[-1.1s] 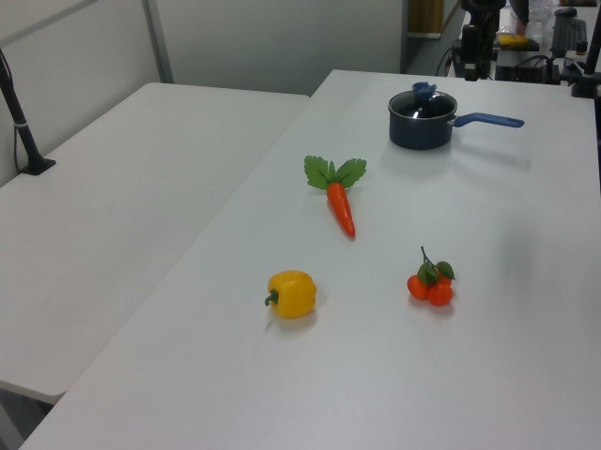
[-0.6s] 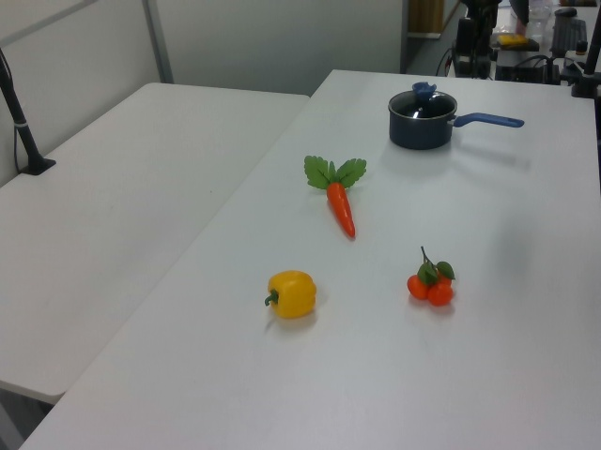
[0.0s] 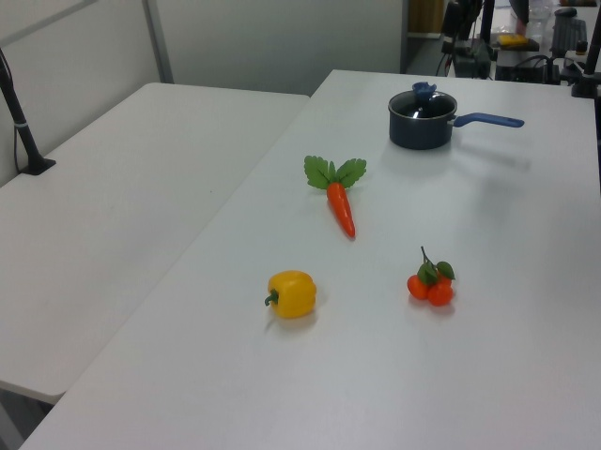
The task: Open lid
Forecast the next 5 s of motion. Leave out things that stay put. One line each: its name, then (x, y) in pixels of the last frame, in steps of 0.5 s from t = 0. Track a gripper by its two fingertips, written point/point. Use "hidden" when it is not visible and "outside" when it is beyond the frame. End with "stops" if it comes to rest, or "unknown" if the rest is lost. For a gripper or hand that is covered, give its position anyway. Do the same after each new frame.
glass lid with blue knob: (423, 103) (423, 103) (423, 103) (423, 103) (423, 103) (422, 103) (422, 102) (420, 92) (408, 110) (406, 166) (405, 196)
gripper: (463, 40)/(448, 53) (453, 53)/(435, 64) (441, 68)/(422, 80) (438, 84)/(418, 94) (435, 87)/(419, 95) (432, 85)/(418, 96) (429, 87)/(419, 96) (428, 75)/(418, 83) (413, 91)/(404, 101) (413, 150)/(407, 162) (408, 175)/(403, 188)

